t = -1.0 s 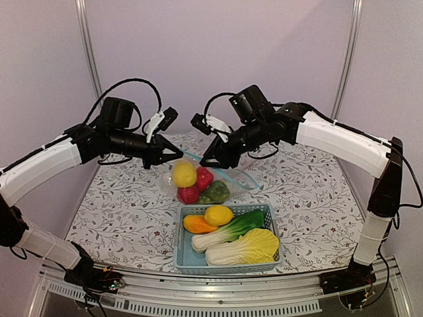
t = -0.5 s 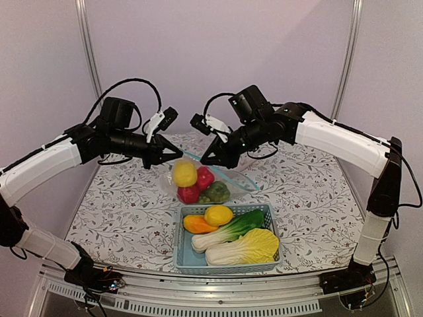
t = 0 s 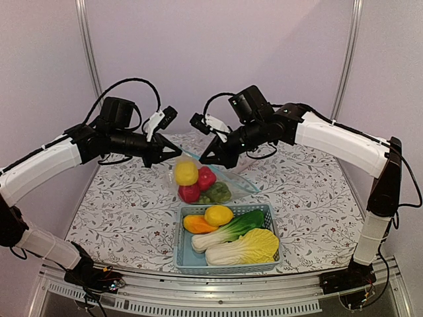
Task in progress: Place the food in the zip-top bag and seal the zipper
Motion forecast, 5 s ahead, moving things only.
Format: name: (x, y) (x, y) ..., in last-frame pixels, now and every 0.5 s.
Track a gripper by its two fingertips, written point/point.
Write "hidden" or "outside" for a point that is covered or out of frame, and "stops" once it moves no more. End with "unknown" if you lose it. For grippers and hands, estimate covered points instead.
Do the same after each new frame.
clear zip-top bag with blue zipper: (204, 181) (202, 179) (201, 178) (200, 177) (198, 176) (196, 176) (194, 176) (194, 176) (193, 175) (191, 175) (179, 172)
round yellow fruit: (186, 173) (184, 171) (183, 171) (181, 169) (179, 168) (178, 168) (176, 167) (175, 166) (174, 166) (173, 164) (166, 157)
red apple: (189, 192) (187, 191) (187, 190) (185, 189) (183, 189) (181, 189) (179, 188) (177, 188) (176, 187) (175, 185) (164, 176)
red bell pepper: (205, 178) (204, 178) (204, 178) (202, 178) (200, 178) (198, 178) (197, 178) (196, 177) (194, 176) (193, 176) (183, 170)
green bell pepper: (219, 192) (218, 192) (217, 192) (215, 192) (213, 192) (211, 192) (208, 192) (208, 191) (206, 191) (204, 190) (190, 187)
green grape bunch: (204, 198) (203, 198) (202, 198) (200, 198) (198, 198) (196, 198) (194, 197) (192, 197) (191, 197) (189, 196) (175, 190)
robot's left gripper: (180, 152)/(180, 152) (177, 149)/(177, 149) (174, 146)/(174, 146) (170, 143)/(170, 143) (167, 141)/(167, 141) (164, 140)/(164, 140) (163, 139)/(163, 139) (162, 139)/(162, 139) (162, 138)/(162, 138) (161, 137)/(161, 137) (162, 134)/(162, 134)
robot's right gripper: (202, 161)/(203, 160) (203, 162)/(204, 161) (206, 162)/(206, 161) (208, 163)/(209, 162) (212, 165)/(213, 164) (218, 169)/(219, 169) (223, 174)/(223, 173) (227, 178)/(228, 178) (230, 180)/(230, 180) (231, 181)/(232, 180) (230, 177)/(241, 167)

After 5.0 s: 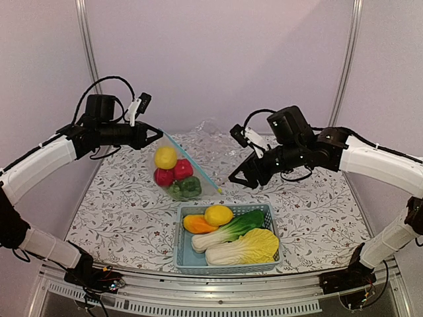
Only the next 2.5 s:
clear zip-top bag with blue zipper: (178, 172) (184, 173) (185, 173) (188, 171) (195, 167) (204, 165)
round yellow fruit: (165, 157) (172, 158) (174, 158) (176, 157) (184, 154) (196, 152)
red apple: (163, 176) (168, 176) (168, 176) (170, 175) (175, 171) (185, 165)
red bell pepper: (182, 170) (186, 173) (187, 173) (189, 173) (192, 172) (199, 171)
green bell pepper: (190, 187) (192, 190) (193, 190) (195, 190) (198, 187) (202, 184)
green grape bunch: (175, 190) (176, 192) (177, 192) (178, 191) (178, 188) (181, 183)
yellow zipper slider: (219, 191) (221, 198) (222, 197) (224, 196) (230, 189) (237, 183)
robot's left gripper: (162, 134)/(162, 134) (156, 130)/(167, 133) (147, 127)/(164, 129) (104, 148)/(124, 141) (80, 168)/(101, 159) (85, 171)/(105, 164)
robot's right gripper: (230, 179)/(240, 169) (237, 168)/(251, 158) (250, 157)/(273, 151) (296, 154)/(318, 157) (325, 157)/(347, 163) (325, 163)/(347, 168)

